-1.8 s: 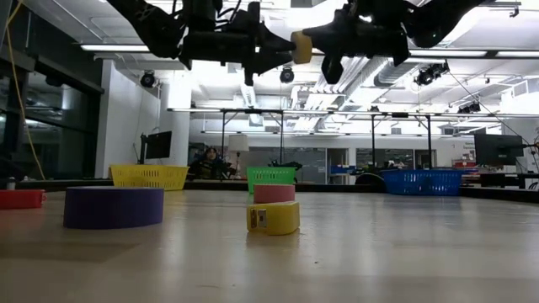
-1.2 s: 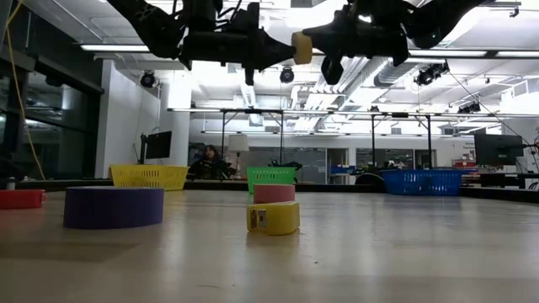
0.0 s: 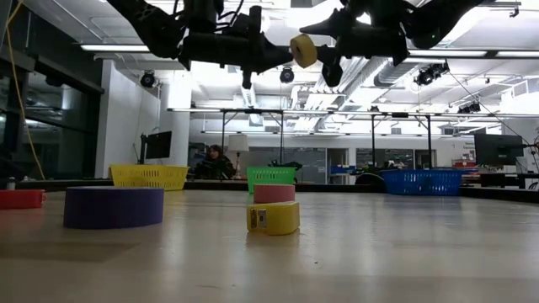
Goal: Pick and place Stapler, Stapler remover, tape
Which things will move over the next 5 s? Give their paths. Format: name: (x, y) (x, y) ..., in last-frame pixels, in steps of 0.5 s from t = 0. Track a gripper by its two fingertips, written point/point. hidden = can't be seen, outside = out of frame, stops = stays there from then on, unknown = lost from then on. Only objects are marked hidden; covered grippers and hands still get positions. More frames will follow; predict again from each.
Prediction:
yellow tape roll: (303, 51) (301, 56) (298, 50) (305, 40) (308, 41) (309, 38) (307, 39) (304, 39) (302, 41) (297, 49) (258, 88)
robot's left gripper: (294, 58)/(294, 58) (295, 52)/(295, 52) (296, 54)/(296, 54) (298, 45)/(299, 40) (299, 50)/(303, 41) (298, 52)/(303, 45) (299, 51)/(303, 44) (302, 46)/(303, 42) (302, 45)/(302, 44) (300, 50)/(300, 49) (249, 90)/(251, 90)
robot's right gripper: (301, 32)/(298, 47) (297, 38)/(296, 48) (297, 37)/(296, 40) (306, 24)/(305, 27) (307, 23)/(306, 26) (311, 18)/(310, 21) (307, 20)/(305, 24) (303, 24)/(302, 27) (302, 19)/(298, 29) (310, 12)/(303, 34) (321, 48)/(319, 66)

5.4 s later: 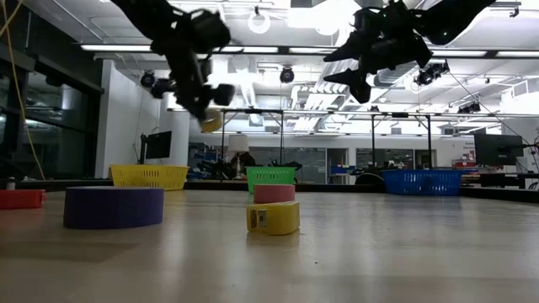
yellow tape roll: (211, 120) (172, 134) (154, 146) (142, 155) (137, 153) (130, 161) hidden hidden hidden hidden hidden
robot's left gripper: (200, 117)/(202, 117) (160, 131)/(162, 131) (139, 142)/(142, 142) (130, 153)/(133, 153) (125, 148)/(127, 148) (122, 149)/(130, 149) (121, 152)/(132, 153) (134, 163)/(145, 163) (150, 165)/(160, 165) (156, 151)/(167, 151) (206, 150)/(216, 147)

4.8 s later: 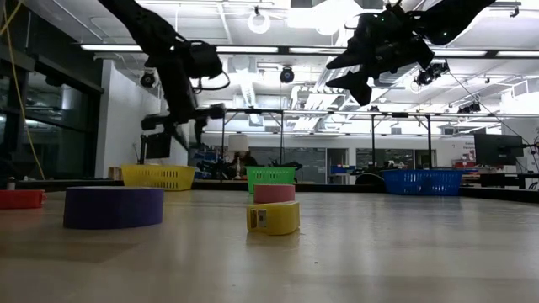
pink tape roll: (274, 194) (274, 194) (274, 194) (274, 194) (274, 194) (274, 194) (272, 194) (261, 193) (251, 192) (203, 157) (169, 136)
robot's left gripper: (187, 150)/(197, 149) (220, 150)/(230, 146) (213, 150)/(218, 144) (243, 149)/(254, 141) (244, 155)/(257, 148) (259, 166)/(273, 161) (255, 182)/(270, 179) (247, 196)/(263, 193) (236, 199)/(240, 199) (174, 141)/(177, 142) (153, 127)/(156, 129)
robot's right gripper: (327, 67)/(326, 83) (328, 72)/(328, 88) (328, 76)/(329, 91) (331, 80)/(332, 96) (341, 95)/(343, 110) (352, 103)/(355, 118) (370, 118)/(373, 130) (372, 121)/(375, 132) (374, 122)/(377, 133) stops

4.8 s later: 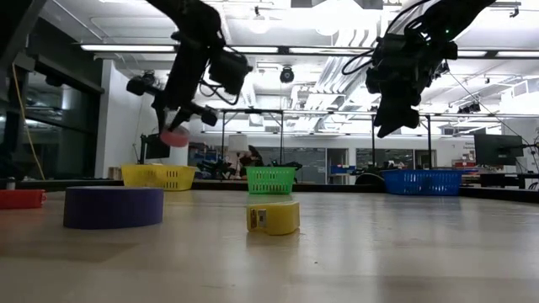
pink tape roll: (174, 136) (161, 136) (148, 153) (148, 164) (148, 163) (149, 164) hidden hidden hidden hidden hidden
robot's left gripper: (161, 132)/(164, 133) (147, 130)/(150, 131) (134, 147)/(137, 148) (138, 155)/(142, 157) (137, 151)/(147, 156) (135, 148)/(149, 156) (134, 156)/(149, 164) (142, 148)/(157, 156) (165, 125)/(178, 134) (181, 116)/(190, 118) (174, 97)/(178, 87)

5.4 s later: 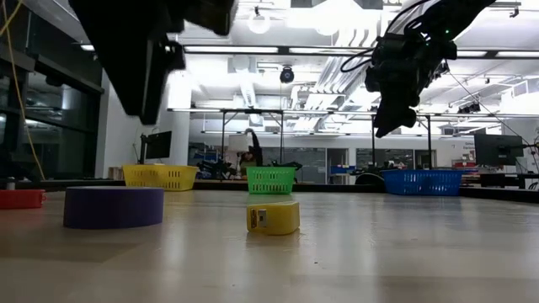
purple tape roll: (114, 207) (116, 207) (118, 206) (120, 206) (158, 178) (172, 156) (158, 148) (152, 147) (146, 156) (146, 165) (148, 167)
robot's left gripper: (154, 119)/(142, 110) (152, 177)/(139, 179) (146, 197)/(132, 205) (139, 198)/(137, 199) (160, 166)/(161, 168) (163, 147)/(165, 149) (149, 135)/(152, 137) (147, 135)/(149, 137) (133, 148)/(135, 150) (139, 155)/(141, 157) (136, 149)/(145, 159)

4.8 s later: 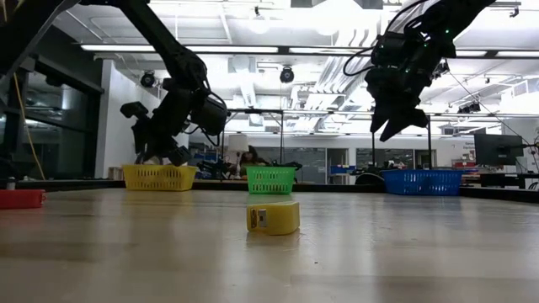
robot's left gripper: (137, 151)/(144, 158) (132, 148)/(142, 160) (144, 141)/(154, 152) (166, 127)/(176, 136) (165, 125)/(171, 130) (122, 128)/(124, 130) (35, 128)/(25, 127) outside outside outside outside
robot's right gripper: (372, 132)/(380, 140) (372, 132)/(380, 140) (372, 132)/(380, 140) (372, 132)/(380, 140) (373, 132)/(379, 140) (372, 130)/(377, 138) (373, 128)/(375, 136) (373, 101)/(367, 114) (383, 68)/(370, 81) (388, 67)/(377, 81) (388, 68)/(377, 81)

